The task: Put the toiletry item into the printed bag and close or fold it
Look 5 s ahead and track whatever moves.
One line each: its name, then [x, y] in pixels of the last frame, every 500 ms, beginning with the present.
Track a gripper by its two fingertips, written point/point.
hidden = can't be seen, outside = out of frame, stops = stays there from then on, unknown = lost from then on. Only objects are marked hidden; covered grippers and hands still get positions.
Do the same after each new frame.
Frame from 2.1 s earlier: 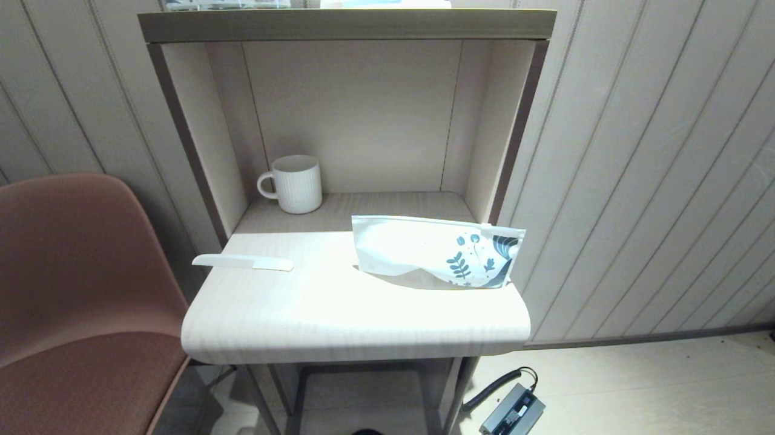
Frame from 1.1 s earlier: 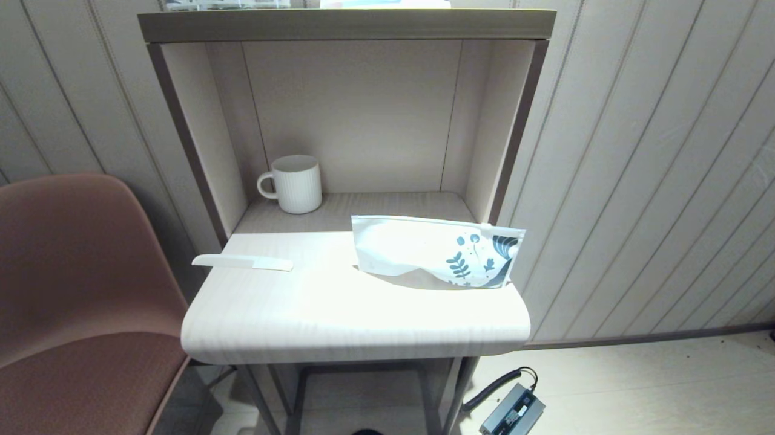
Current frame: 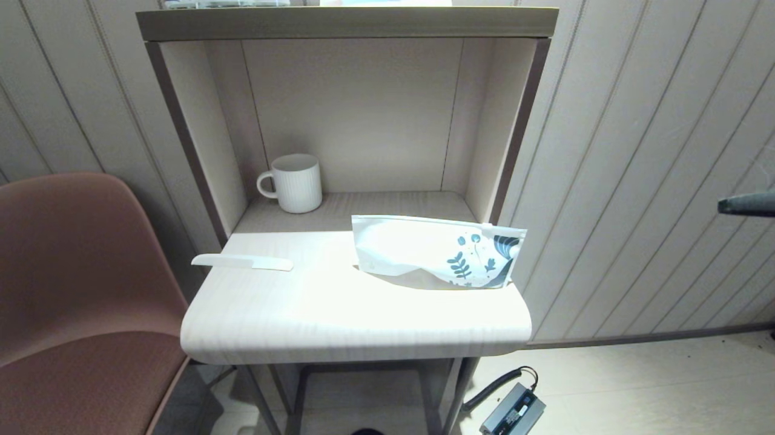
robot's right gripper: [720, 206]/[720, 207] [670, 251]/[665, 249] [611, 273]/[619, 247] [586, 286]/[595, 249] [566, 290]/[574, 249] [542, 271]/[552, 236] [513, 259]/[520, 231] [482, 266]/[489, 237] [474, 265]/[481, 238] [475, 261]/[479, 243] [475, 254]/[476, 253]

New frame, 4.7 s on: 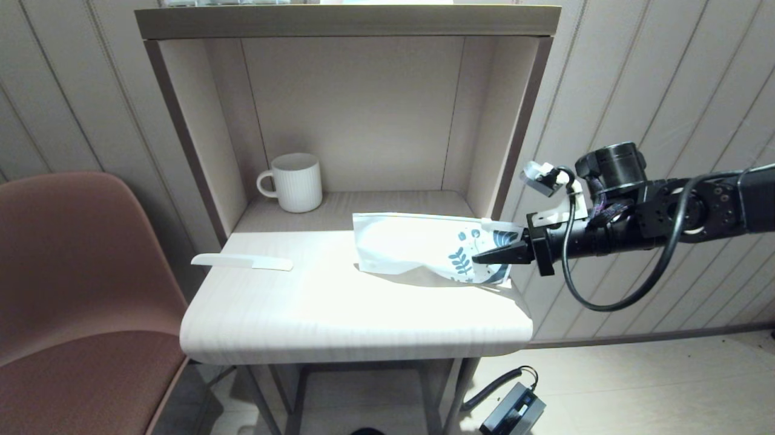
white zip bag with blue leaf print: [436, 248] [431, 245] [458, 253] [487, 261] [440, 294] [373, 335] [326, 357] [308, 353] [291, 349] [289, 347] [287, 343]
robot's left gripper: outside outside outside outside [28, 155]/[26, 156] [233, 238]/[233, 241] [295, 238]/[276, 321] [328, 236]/[325, 327] [347, 244]/[355, 330] [350, 244]/[358, 331] [357, 266]/[360, 308]
robot's right gripper: [475, 258]/[478, 246] [473, 257]/[473, 256] [505, 257]/[505, 256] [545, 276]/[545, 274] [525, 318]/[524, 315] [442, 383]/[442, 378] [400, 358]/[400, 354] [372, 356]/[372, 353] [362, 354]/[362, 350] [359, 352]/[359, 349] [357, 348]/[358, 345]

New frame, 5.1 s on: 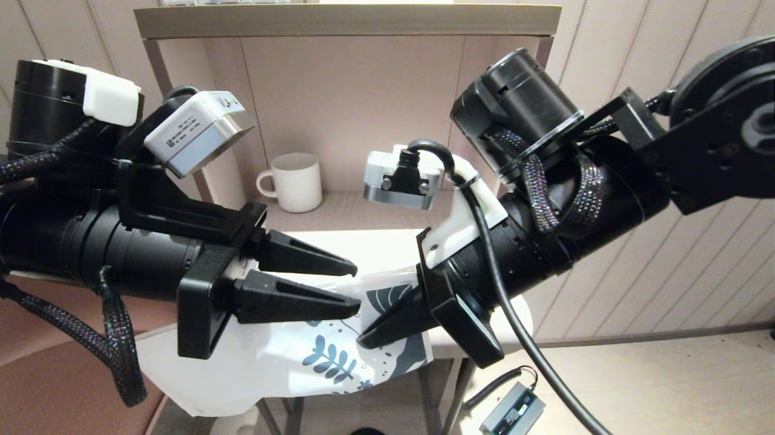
white zip bag with blue leaf print: [287, 342] [276, 348] [302, 349] [331, 349] [366, 338] [397, 324] [426, 309] [449, 298] [480, 283] [493, 279] [494, 282]
robot's left gripper: [358, 272]/[361, 302] [361, 287]/[362, 291] [360, 298]/[360, 302] [353, 313]/[353, 317] [341, 324]/[341, 329] [334, 318]/[334, 322] [332, 319]/[332, 324] [330, 317]/[330, 321] stops
robot's right gripper: [357, 348]/[357, 344] [356, 347]/[357, 344] [371, 349]/[371, 346] [395, 348]/[395, 344] [423, 335]/[423, 331] [452, 315]/[452, 311] [484, 298]/[483, 294] [501, 298]/[500, 294] [529, 277]/[527, 273] [543, 274]/[542, 270] [540, 283]/[539, 279]

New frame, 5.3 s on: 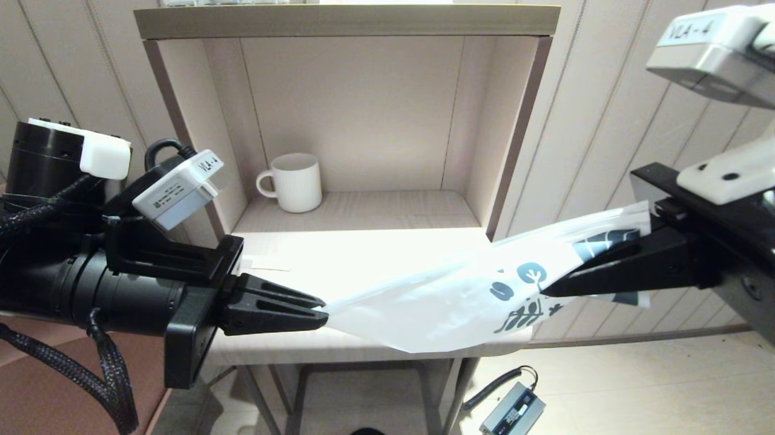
white zip bag with blue leaf print: [494, 284] [494, 276] [494, 268] [496, 262] [516, 282] [517, 300] [498, 298] [491, 296] [479, 296] [472, 297] [470, 300]
robot's left gripper: [328, 311]/[328, 315] [327, 291]/[328, 343] [312, 272]/[316, 340] [250, 250]/[262, 300] [167, 264]/[196, 327] [93, 236]/[141, 308] [102, 226]/[129, 302] [168, 233]/[182, 300] [189, 237]/[202, 298] [211, 229]/[224, 290] [207, 229]/[222, 290]
robot's right gripper: [538, 288]/[536, 284] [537, 295]/[535, 291] [542, 293]/[540, 289] [570, 275]/[568, 271] [594, 296]/[591, 292] [605, 320]/[602, 316] [576, 312]/[574, 308] [564, 306]/[562, 302] [546, 301]/[545, 298] [541, 304]/[539, 301] [537, 308]/[536, 305]

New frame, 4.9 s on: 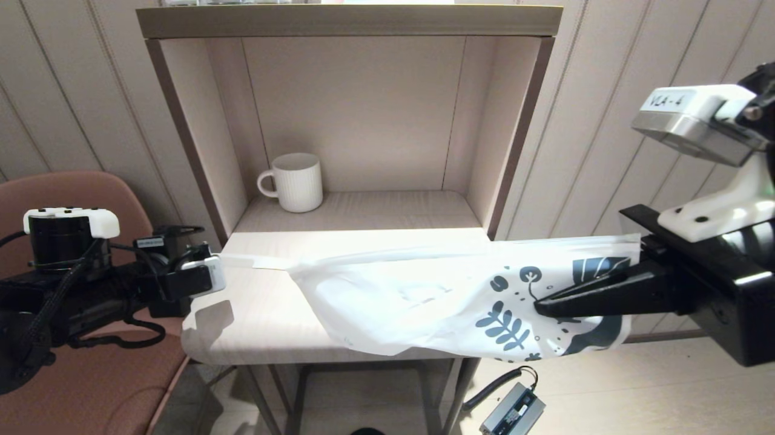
robot's left gripper: [210, 229]/[224, 289] [198, 233]/[213, 294] [194, 229]/[211, 290] [195, 228]/[212, 289] [199, 229]/[214, 281] [209, 257]/[209, 259] [210, 263]/[211, 264] [200, 245]/[201, 246] [181, 250]/[186, 261] [175, 233]/[192, 276] [188, 211]/[207, 261]
robot's right gripper: [538, 307]/[537, 304] [537, 311]/[536, 308] [537, 314]/[536, 311] [536, 316]/[534, 312] [533, 314]/[532, 311] [530, 314]/[529, 310] [530, 314]/[529, 311] [534, 315]/[533, 312] [539, 317]/[538, 314] [538, 321]/[536, 318] [523, 314]/[522, 311]

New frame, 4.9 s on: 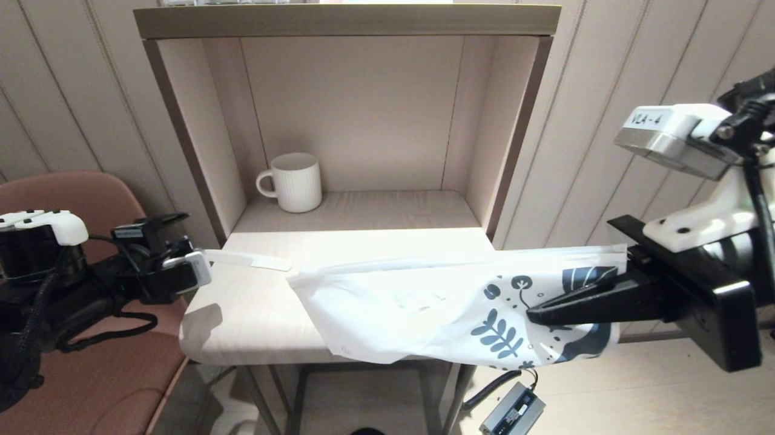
white zip bag with blue leaf print: [461, 307] [456, 309] [451, 311] [448, 311] [447, 311] [445, 308] [447, 305] [449, 302] [442, 298] [412, 293] [399, 268]
white plastic comb: [242, 259] [242, 259] [242, 259] [242, 259] [242, 259] [242, 247] [212, 188] [180, 126] [169, 107] [217, 209] [249, 251]
robot's left gripper: [186, 215]/[204, 264] [194, 221]/[212, 273] [197, 216]/[216, 269] [201, 211]/[220, 264] [208, 226]/[217, 252] [214, 243]/[215, 244] [205, 232]/[206, 234] [177, 208]/[178, 210] [142, 144]/[143, 147] [185, 225]/[184, 229] [195, 273]/[194, 277]
robot's right gripper: [530, 317]/[528, 314] [517, 317]/[516, 314] [516, 318]/[515, 315] [513, 319]/[512, 316] [512, 319]/[511, 316] [509, 317]/[508, 315] [512, 315]/[511, 312] [530, 313]/[528, 310] [489, 309]/[489, 306] [453, 302]/[453, 299] [438, 251]/[439, 249]

